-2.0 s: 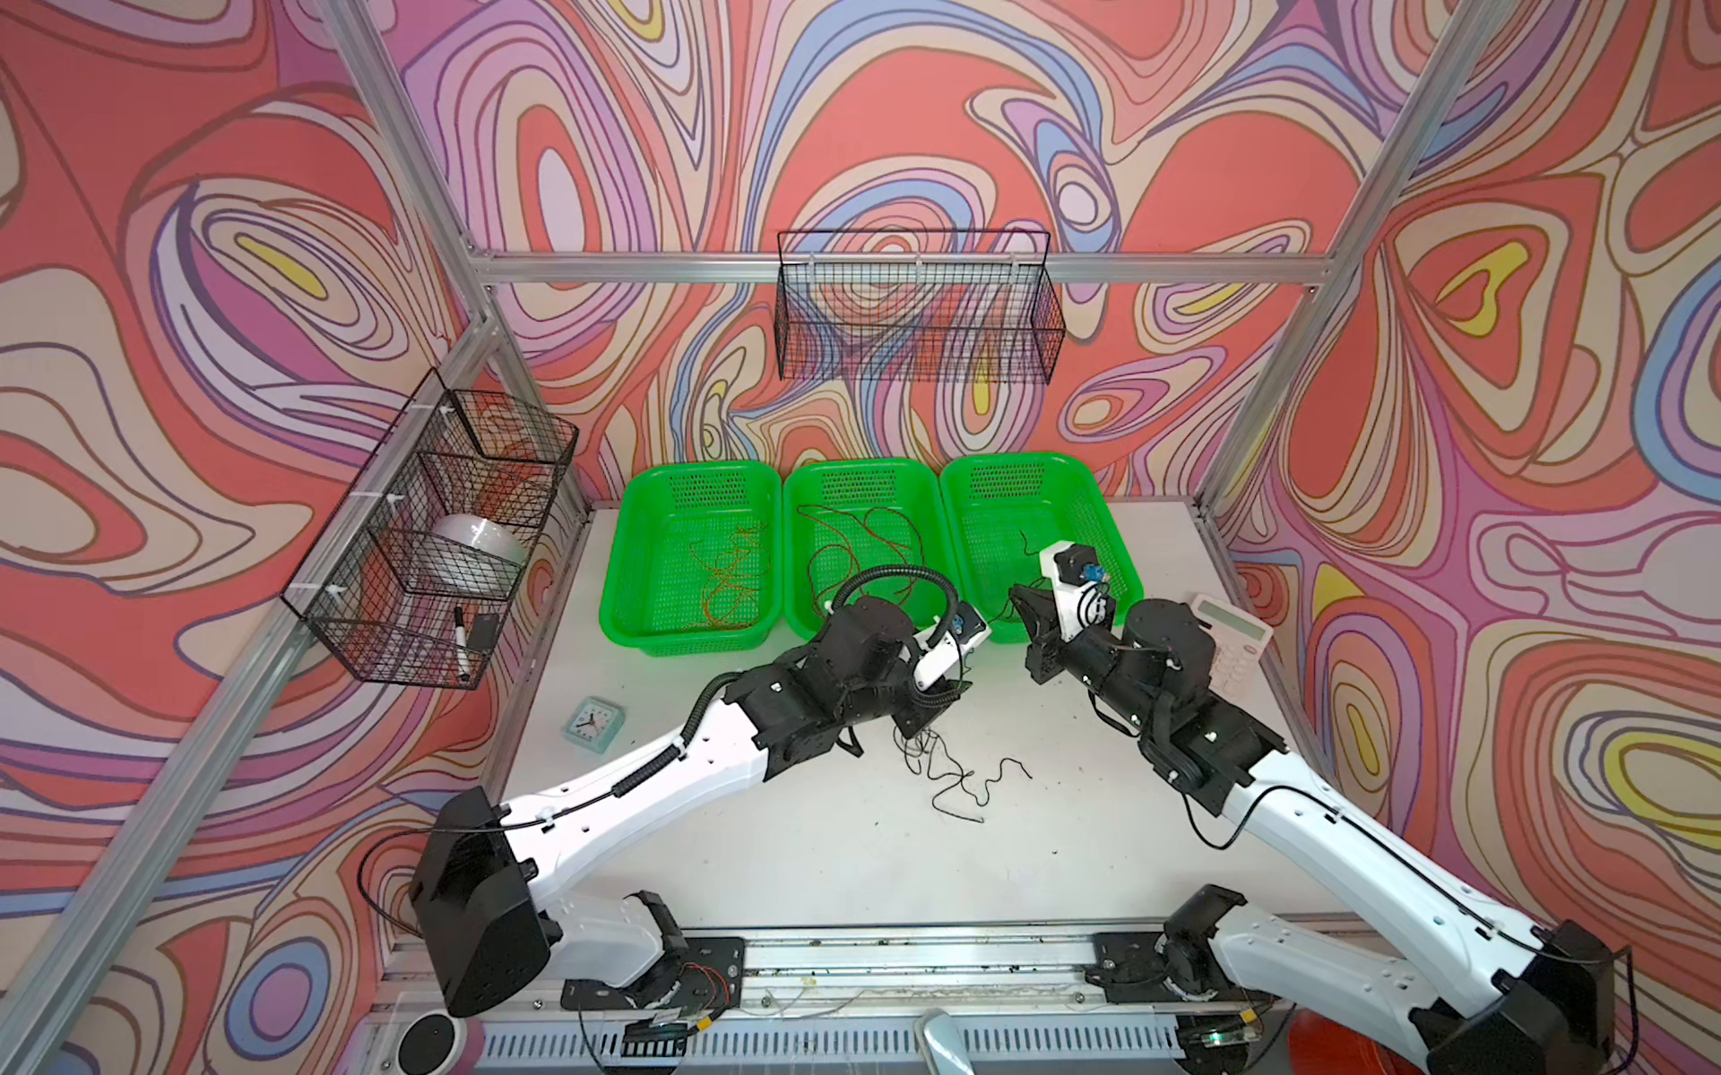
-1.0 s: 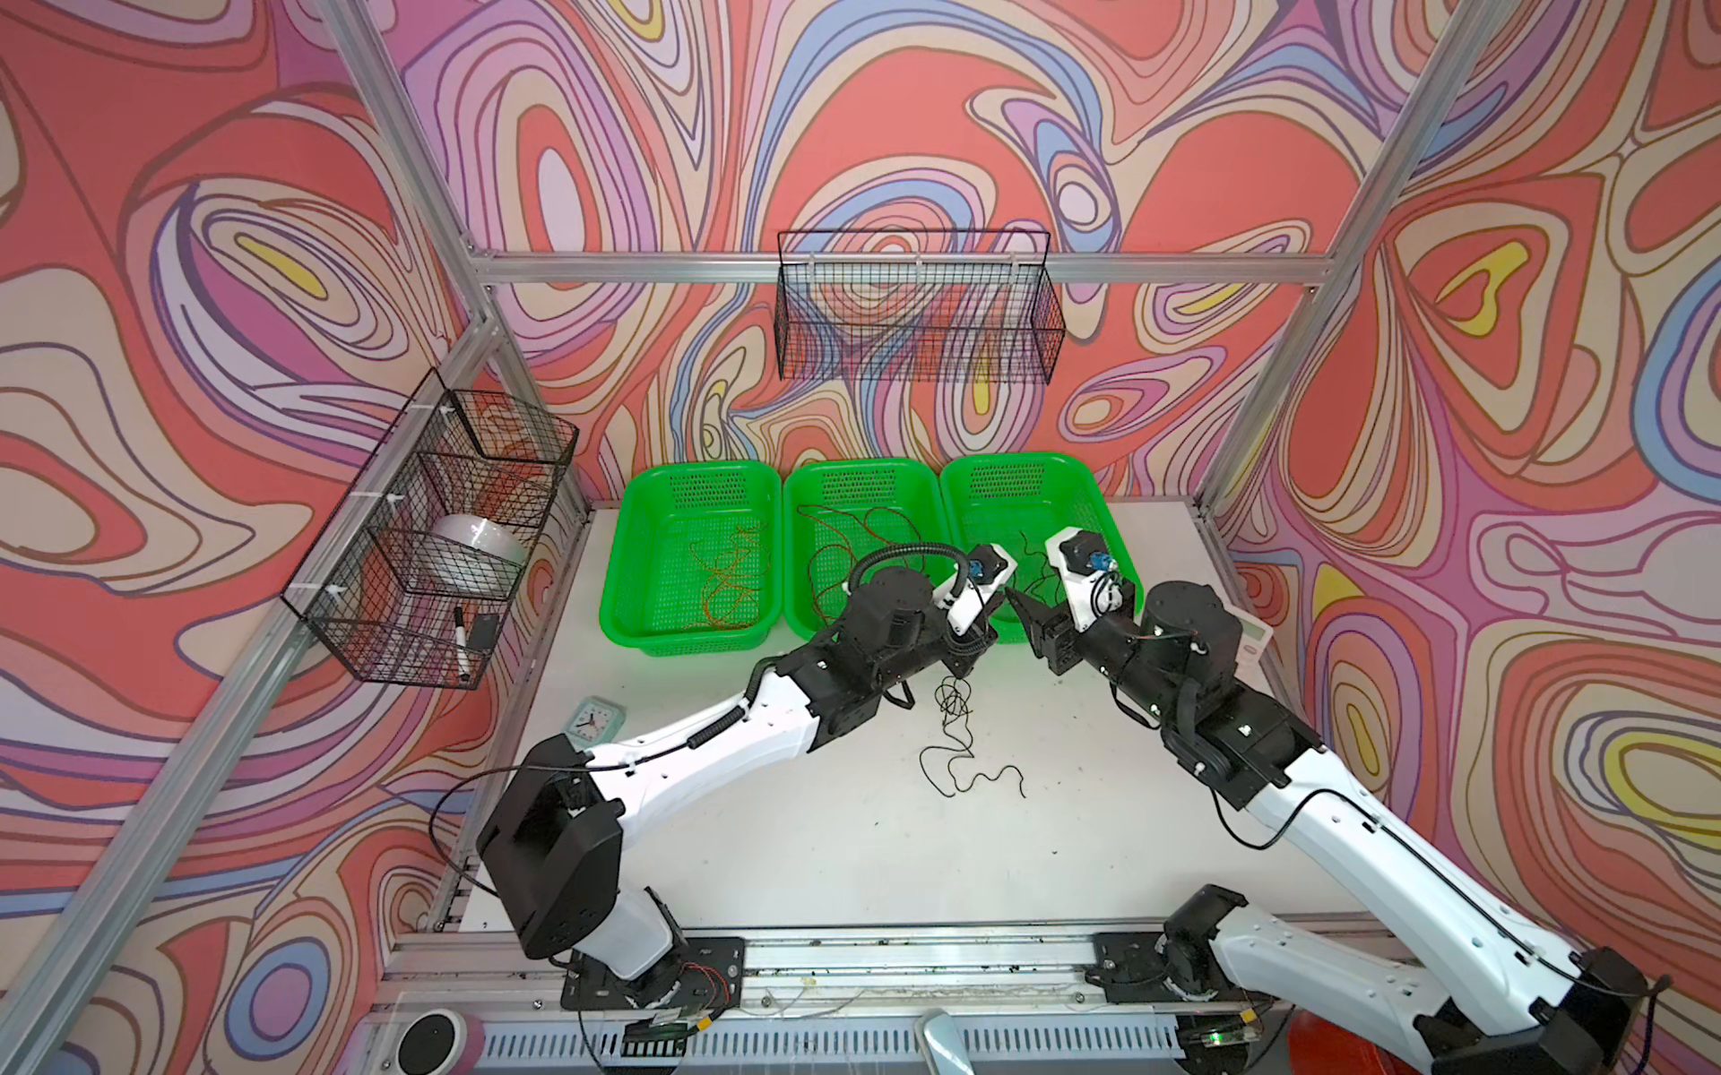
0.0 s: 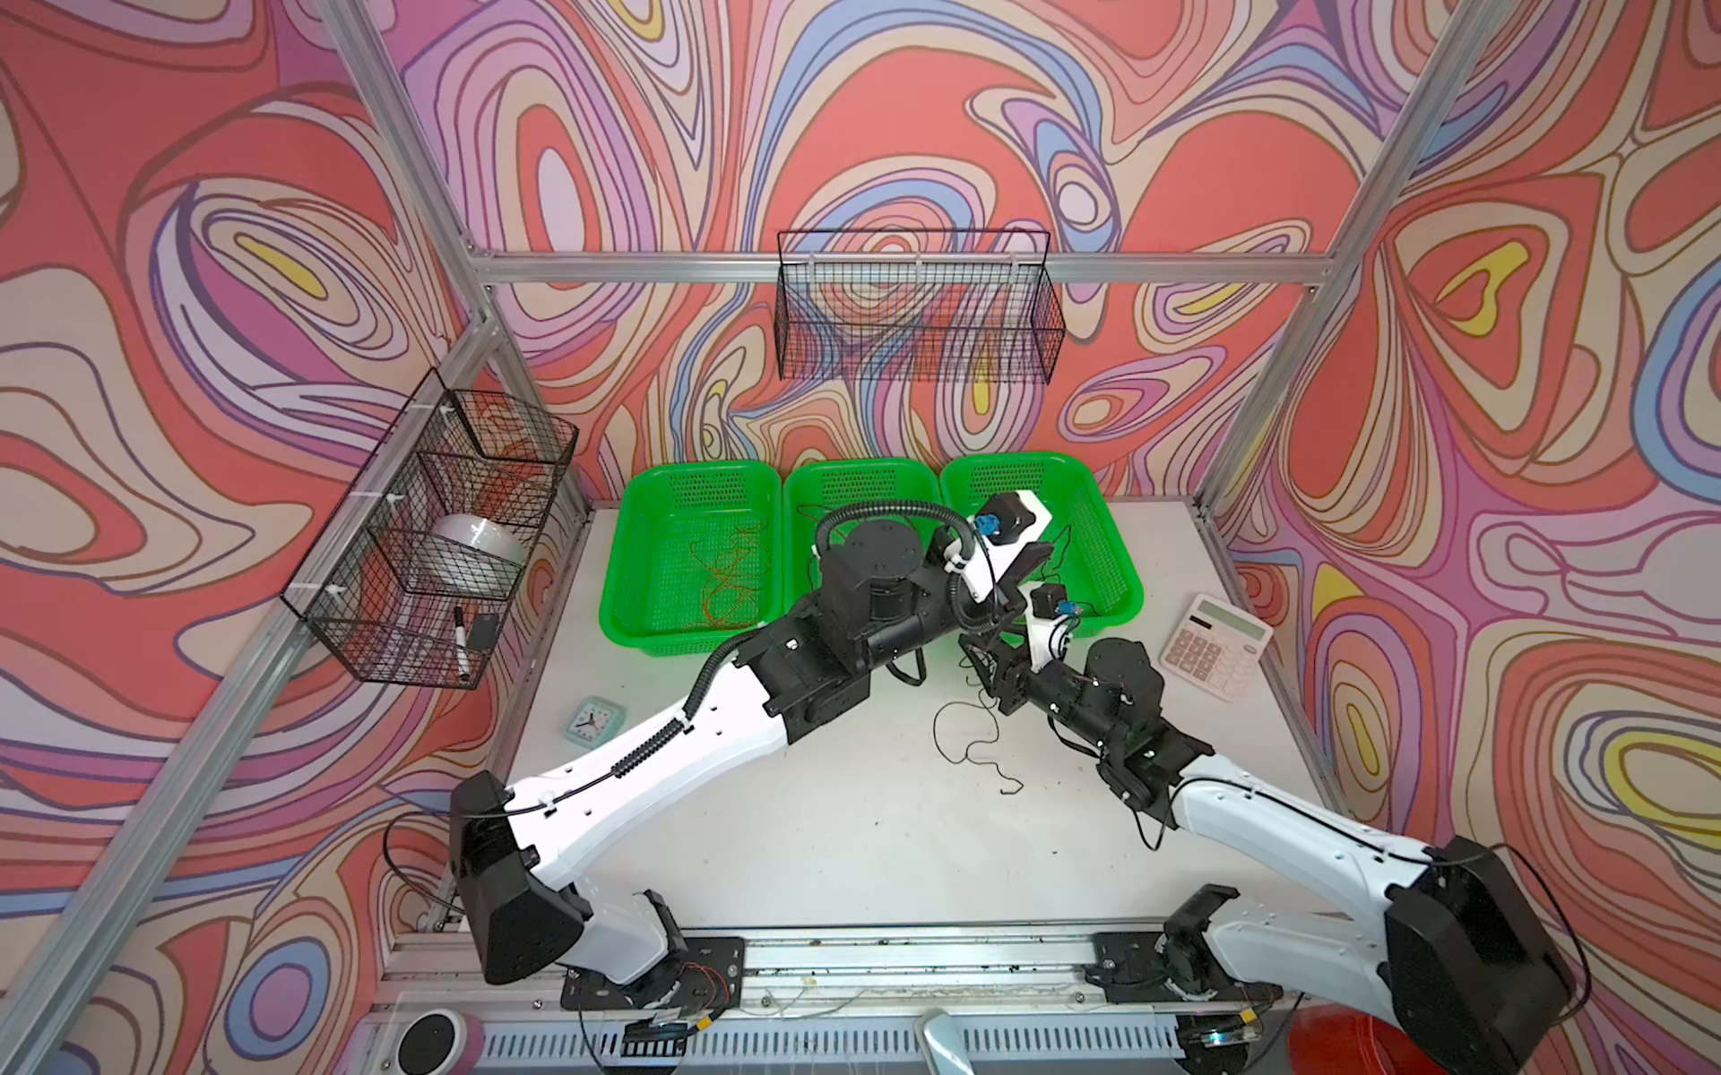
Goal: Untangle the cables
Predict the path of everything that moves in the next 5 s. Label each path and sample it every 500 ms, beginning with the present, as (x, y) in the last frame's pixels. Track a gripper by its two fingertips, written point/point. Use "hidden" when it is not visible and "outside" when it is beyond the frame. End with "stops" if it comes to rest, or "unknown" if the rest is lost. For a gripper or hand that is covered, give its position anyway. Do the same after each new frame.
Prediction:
thin black cable: (979, 664) (981, 610) (1003, 591) (998, 586) (1000, 586) (1000, 564) (992, 559) (984, 559) (980, 574) (958, 592) (937, 594)
thin black cable: (973, 736) (947, 696) (971, 709) (987, 709) (984, 723) (979, 718) (990, 712) (992, 715) (990, 743) stops
robot's left gripper: (1048, 547)/(1049, 548) (1081, 415)/(1082, 416) (1077, 367)/(1079, 369) (1073, 369)/(1074, 370) (1080, 371)/(1081, 372) (1075, 323)/(1077, 325) (1062, 302)/(1064, 304) (1049, 303)/(1051, 305) (1043, 308)/(1044, 309) (1041, 313)/(1043, 315) (1022, 308)/(1024, 310)
robot's right gripper: (961, 638)/(980, 626) (964, 687)/(971, 685) (964, 684)/(998, 676) (997, 661)/(1049, 634) (959, 638)/(1000, 607) (946, 693)/(964, 686) (942, 701)/(977, 693) (944, 691)/(991, 664) (974, 705)/(1020, 673) (927, 696)/(955, 664) (959, 679)/(999, 645)

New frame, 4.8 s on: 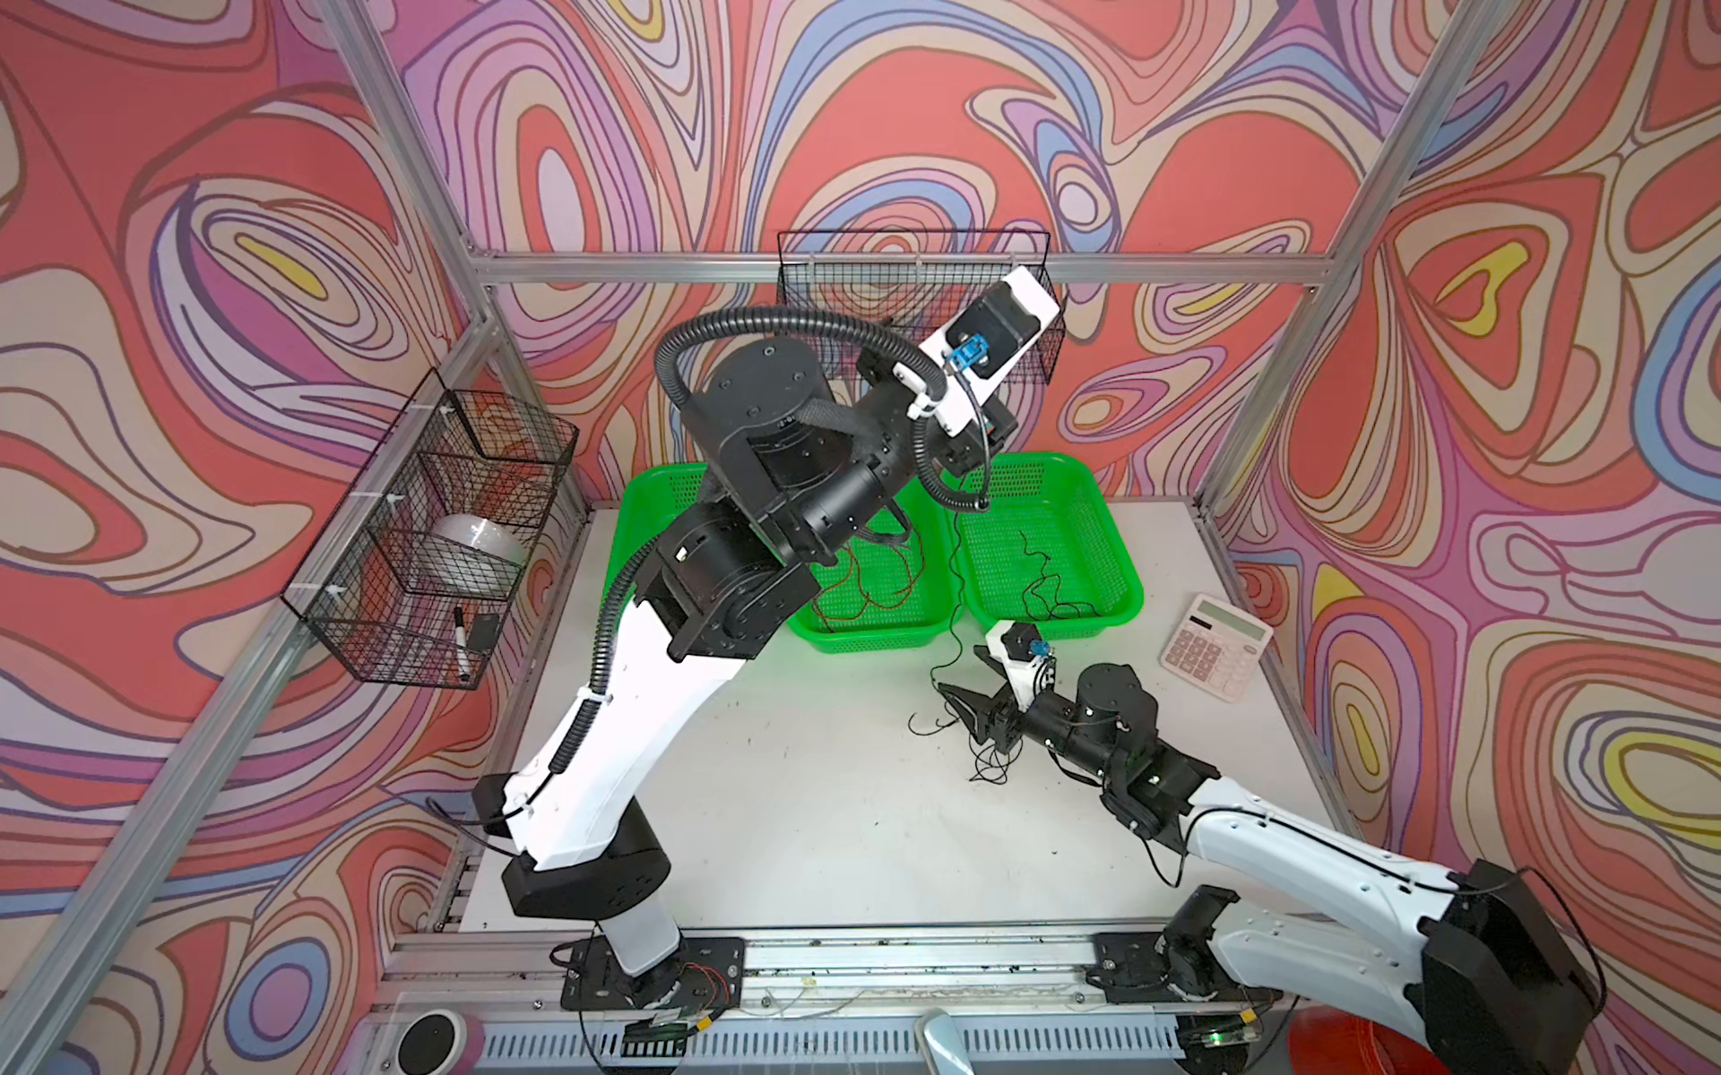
thin black cable: (949, 597) (918, 591) (938, 583) (967, 581) (962, 589) (968, 579) (1000, 577) (993, 535) (996, 537) (1004, 562) (995, 564)
robot's left gripper: (1026, 310)/(1027, 311) (1022, 308)/(1024, 310) (1029, 324)/(1030, 326) (1041, 355)/(1043, 357) (1047, 370)/(1049, 372) (1005, 410)/(1006, 411) (850, 493)/(893, 514) (825, 583)/(877, 612) (844, 635)/(885, 667) (874, 669)/(907, 706) (893, 684)/(923, 722)
robot's right gripper: (941, 685)/(974, 651) (958, 690)/(997, 653) (924, 695)/(954, 658) (941, 649)/(989, 607) (944, 619)/(988, 580) (974, 569)/(974, 568) (1018, 489)/(1018, 489) (1024, 412)/(1024, 412) (1017, 414)/(1017, 414) (1034, 431)/(1035, 431) (1012, 526)/(1055, 517)

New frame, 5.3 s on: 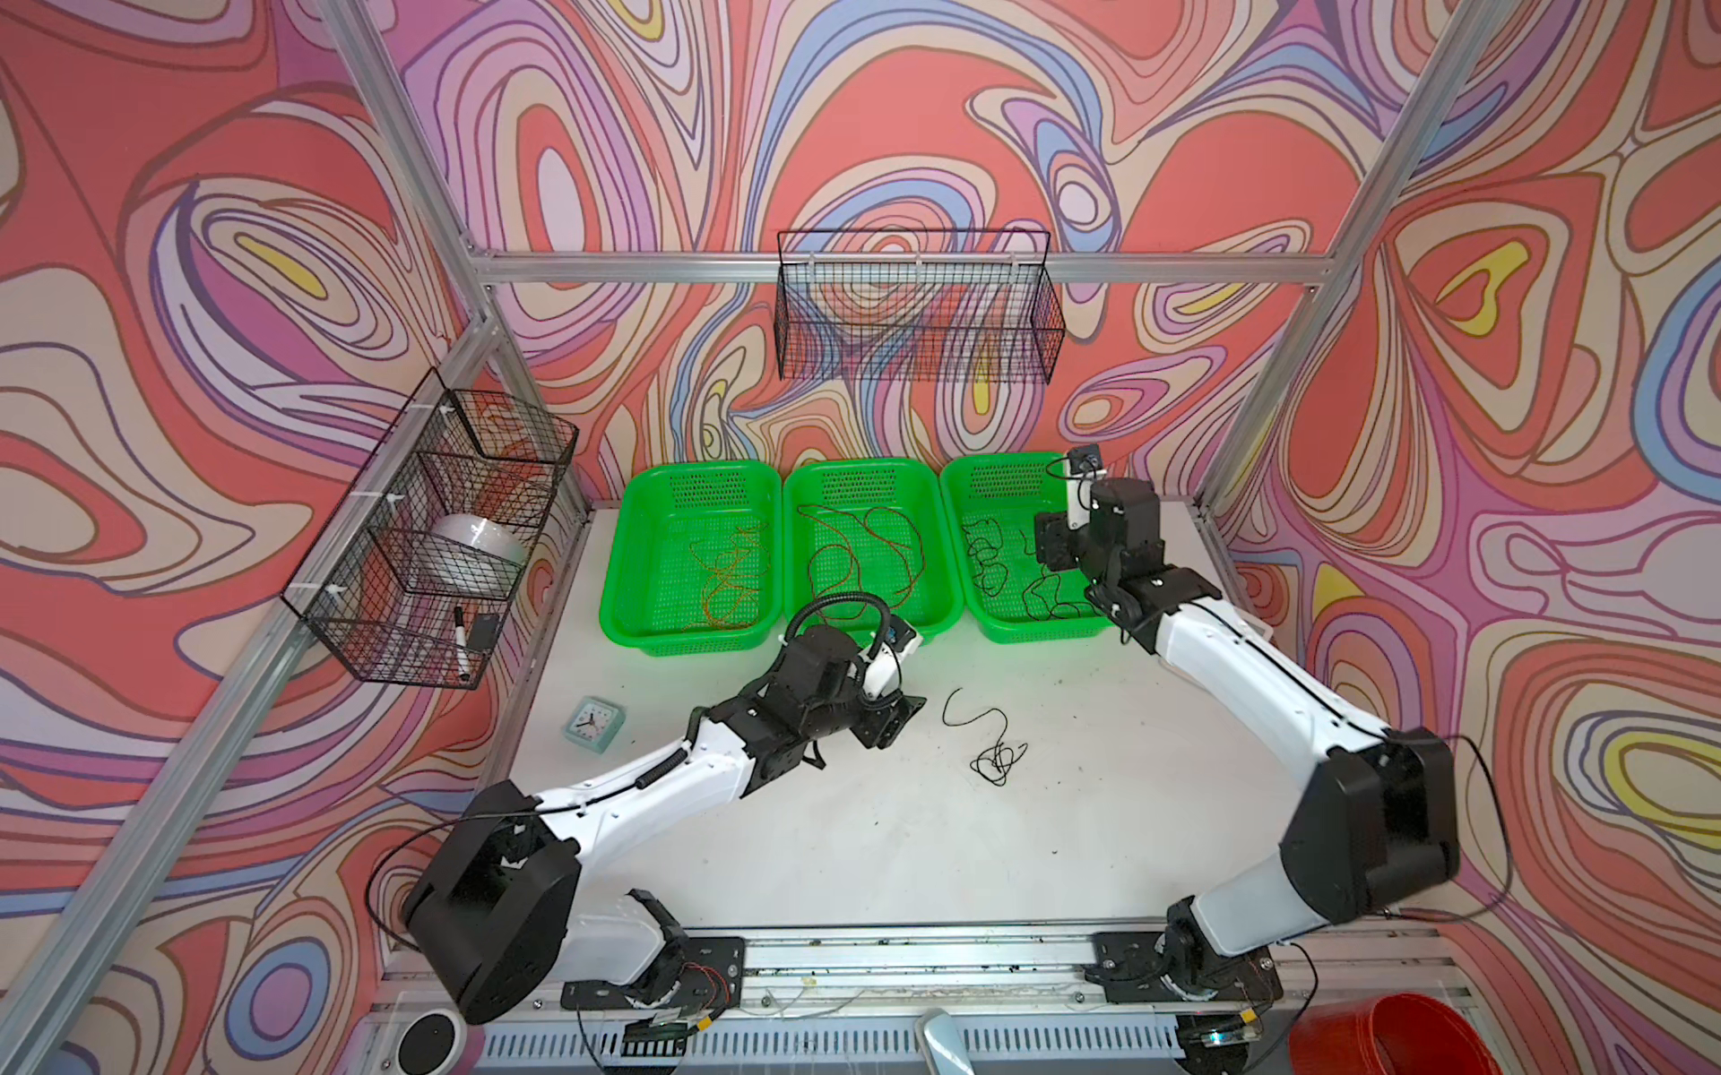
thin black cable: (990, 744) (990, 744) (991, 746) (992, 750) (968, 697) (965, 675) (982, 629) (991, 589) (991, 576) (981, 562) (981, 559)
robot's left gripper: (888, 665)/(922, 701) (854, 651)/(896, 682) (838, 651)/(881, 680) (838, 652)/(881, 682) (885, 658)/(926, 694) (948, 616)/(987, 656) (987, 617)/(1005, 635) (973, 670)/(979, 677) (935, 696)/(954, 717) (930, 623)/(983, 679) (922, 599)/(974, 637)
robot's right gripper: (1036, 520)/(1090, 510) (971, 706)/(1011, 674) (970, 734)/(996, 691) (974, 696)/(974, 696) (978, 608)/(978, 608) (970, 578)/(970, 578) (978, 548)/(978, 548) (1006, 456)/(1006, 456) (1029, 414)/(1029, 414) (999, 463)/(999, 463) (993, 465)/(993, 465)

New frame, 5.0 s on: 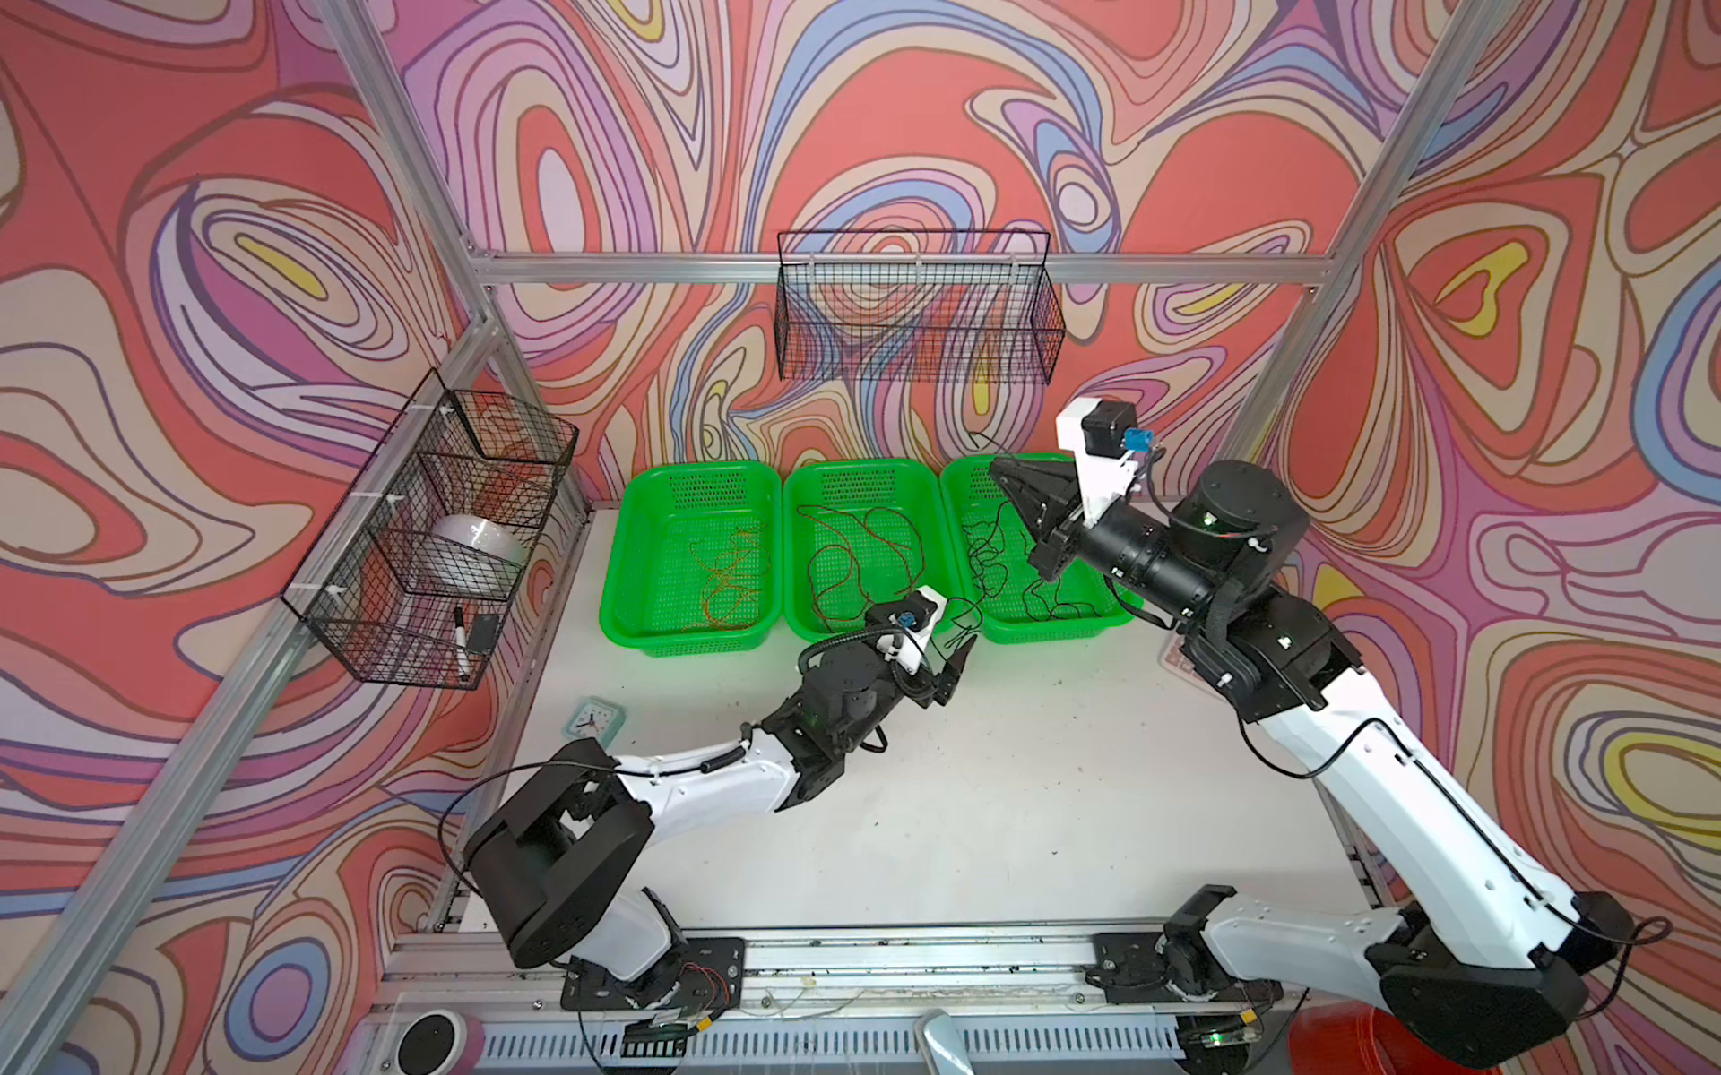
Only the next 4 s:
thin black cable: (981, 559) (984, 556) (992, 572) (984, 541) (1001, 545) (1022, 562) stops
robot's left gripper: (922, 599)/(974, 637) (972, 632)/(973, 633) (934, 675)/(946, 685) (917, 649)/(949, 679) (858, 610)/(900, 640) (775, 612)/(838, 639) (667, 677)/(734, 682) (662, 667)/(727, 668) (671, 651)/(735, 655)
robot's right gripper: (993, 465)/(993, 465) (998, 443)/(998, 443) (1062, 386)/(1062, 386) (1049, 385)/(1050, 384) (1052, 479)/(1052, 479) (1047, 516)/(1108, 510) (1064, 622)/(1126, 624) (1076, 612)/(1137, 612) (1079, 604)/(1140, 606)

